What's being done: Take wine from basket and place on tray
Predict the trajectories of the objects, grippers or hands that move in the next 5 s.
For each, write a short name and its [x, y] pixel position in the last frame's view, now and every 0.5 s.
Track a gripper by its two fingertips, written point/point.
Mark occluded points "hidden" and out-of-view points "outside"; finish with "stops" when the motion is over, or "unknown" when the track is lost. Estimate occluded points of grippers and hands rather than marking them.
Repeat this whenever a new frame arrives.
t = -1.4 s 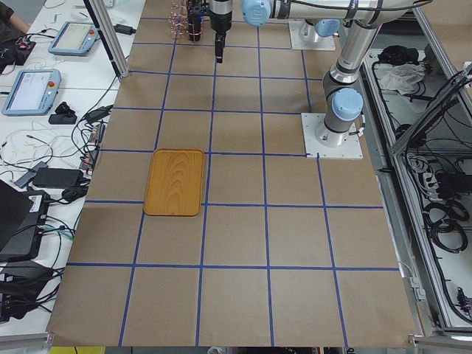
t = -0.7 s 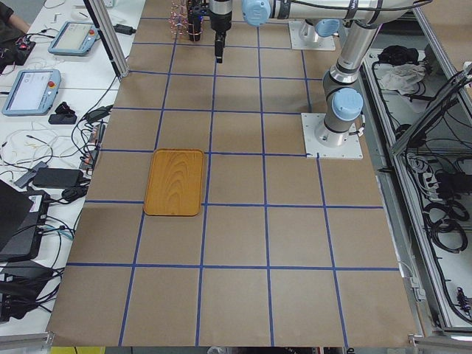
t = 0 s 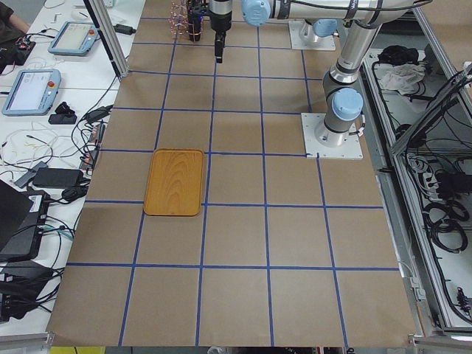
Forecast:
robot's right gripper: outside outside outside outside outside outside outside outside outside outside [222, 4]/outside

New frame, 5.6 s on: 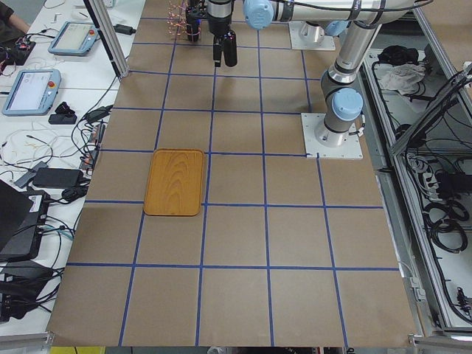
dark wine bottle: [230, 46] [229, 52] [228, 57] [229, 61] stops
robot's left gripper: [218, 67]/[220, 52] [218, 70]/[219, 55] [216, 71]/[217, 56] [215, 74]/[216, 59] [215, 75]/[216, 60] [215, 75]/[216, 60] [214, 76]/[215, 61] [215, 67]/[216, 53] [222, 46]/[223, 33] [225, 42]/[227, 29] [228, 48]/[230, 36]
robot's right gripper: [228, 28]/[230, 24] [225, 37]/[227, 33] [227, 40]/[229, 36] [228, 44]/[230, 40] [227, 45]/[230, 39] [226, 46]/[231, 34] [221, 32]/[225, 20] [214, 2]/outside outside stops

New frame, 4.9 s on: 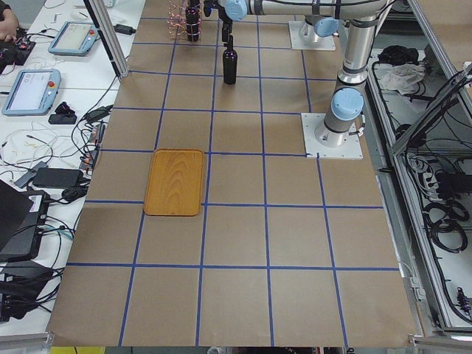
dark wine bottle: [230, 63] [229, 63] [228, 62] [227, 61] [209, 79] [190, 99] [179, 123] [173, 150] [171, 161] [171, 165] [171, 166]
robot's left gripper: [227, 46]/[229, 33] [229, 50]/[231, 39] [229, 49]/[231, 42] [227, 47]/[228, 42] [207, 54]/[209, 49] [187, 78]/[189, 73] [173, 114]/[176, 108] [169, 139]/[172, 132] [167, 150]/[170, 143] [167, 153]/[170, 145] [168, 150]/[175, 133]

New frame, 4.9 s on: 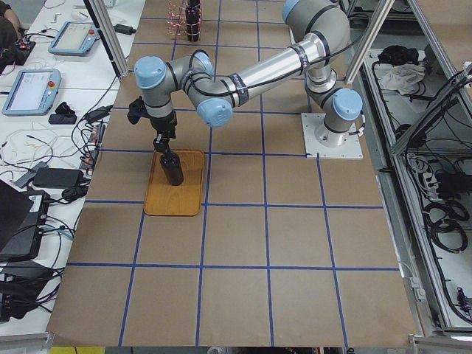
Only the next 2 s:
robot's left gripper: [168, 152]/[173, 139] [179, 125]/[186, 106] [196, 85]/[198, 68] [208, 57]/[211, 42] [213, 55]/[217, 40]

